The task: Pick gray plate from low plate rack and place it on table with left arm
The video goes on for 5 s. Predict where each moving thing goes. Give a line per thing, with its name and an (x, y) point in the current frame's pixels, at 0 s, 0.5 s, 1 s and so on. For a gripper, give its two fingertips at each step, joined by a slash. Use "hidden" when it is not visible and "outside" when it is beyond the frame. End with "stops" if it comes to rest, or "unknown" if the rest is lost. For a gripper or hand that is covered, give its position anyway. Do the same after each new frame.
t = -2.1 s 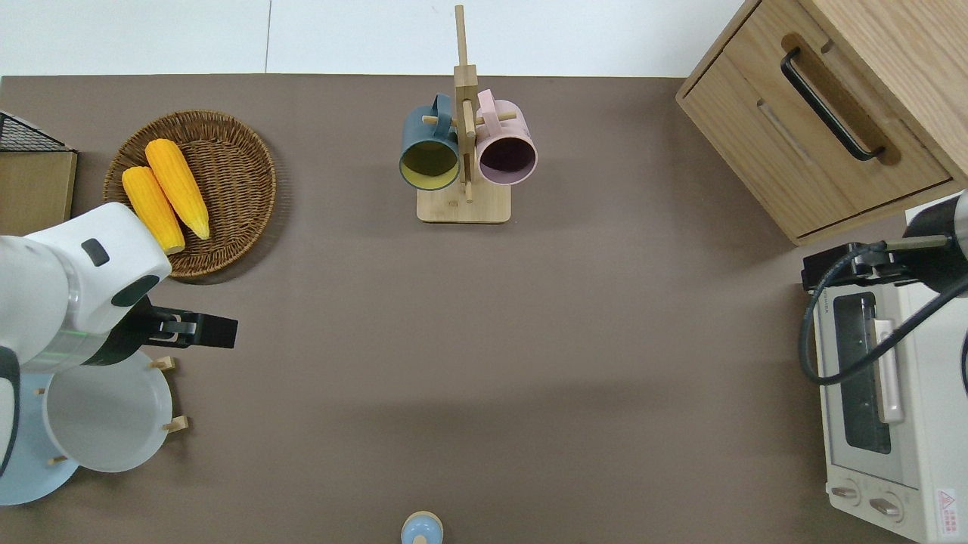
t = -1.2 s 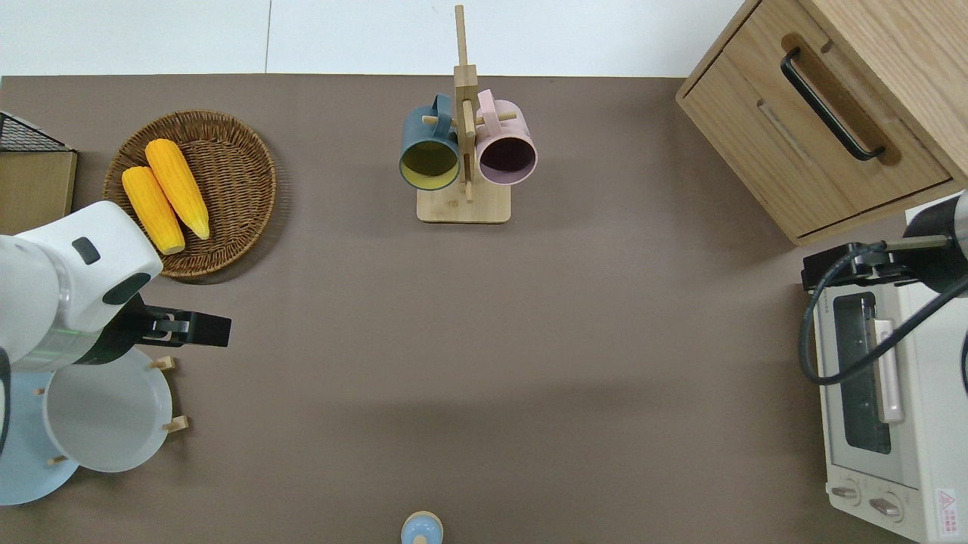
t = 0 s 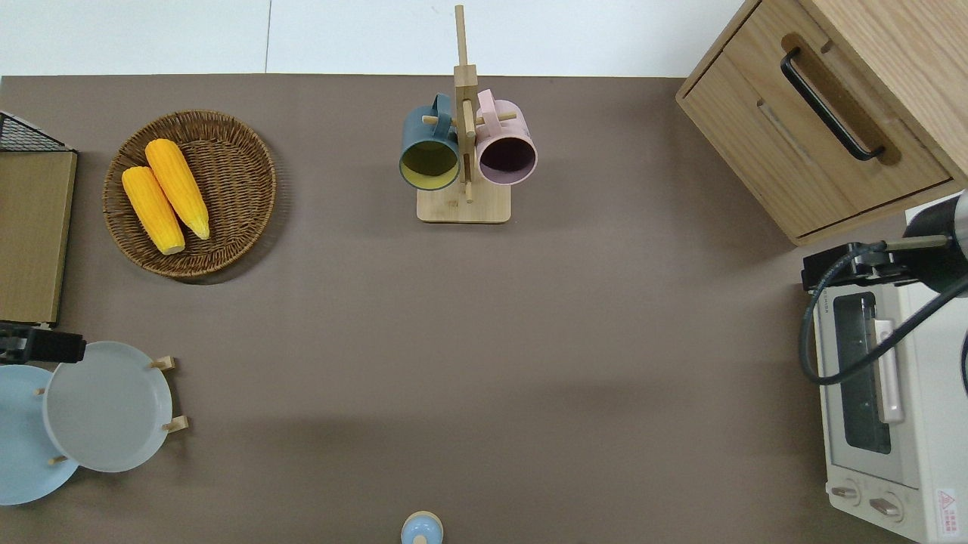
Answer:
gray plate: (109, 408) (109, 408) (109, 408) (109, 408) (108, 407) (108, 407) (105, 407) (85, 408) (66, 409) (58, 406) (118, 402)
robot's left gripper: (78, 352)/outside (68, 378)/outside (85, 400)/(7, 395) (87, 404)/(14, 401) (110, 407)/(43, 404) (106, 406)/(50, 403) (87, 403)/(80, 403) (85, 403)/(80, 402) (54, 404)/(48, 403) (31, 399)/(24, 399) (92, 396)/(85, 396)

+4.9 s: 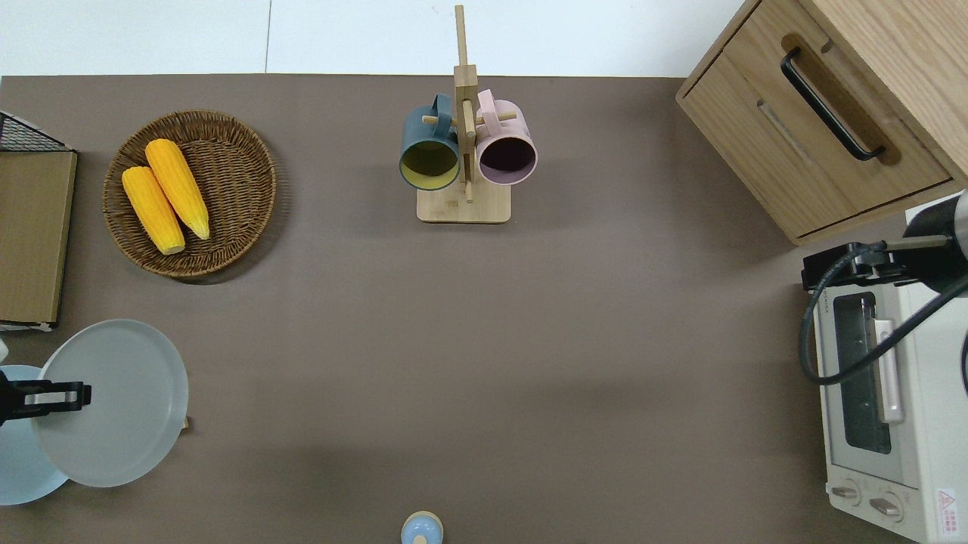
gray plate: (110, 402) (167, 401) (227, 394) (261, 396) (277, 400) (289, 411) (290, 414) (286, 411) (284, 406) (289, 398) (295, 391)
robot's left gripper: (84, 396)/(78, 396) (140, 394)/(135, 395) (205, 386)/(201, 387) (240, 388)/(237, 389) (256, 392)/(253, 392) (270, 405)/(268, 404) (272, 406)/(270, 406) (278, 406)/(262, 403) (277, 403)/(248, 396) (266, 376)/(232, 372) (266, 351)/(224, 351)

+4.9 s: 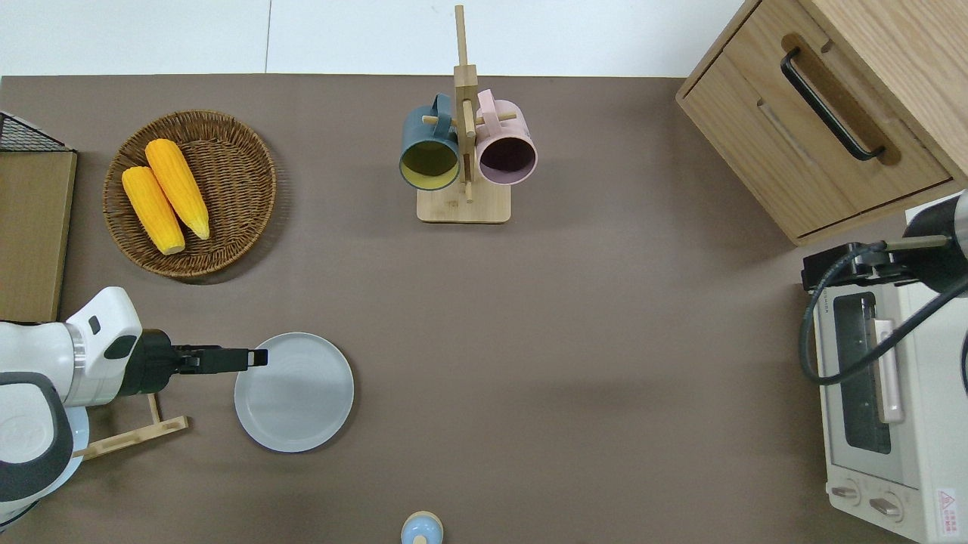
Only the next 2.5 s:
robot's left gripper: (266, 357)/(227, 356) (255, 337)/(203, 342) (213, 340)/(146, 344) (188, 344)/(115, 348) (192, 351)/(113, 345) (198, 352)/(119, 345)

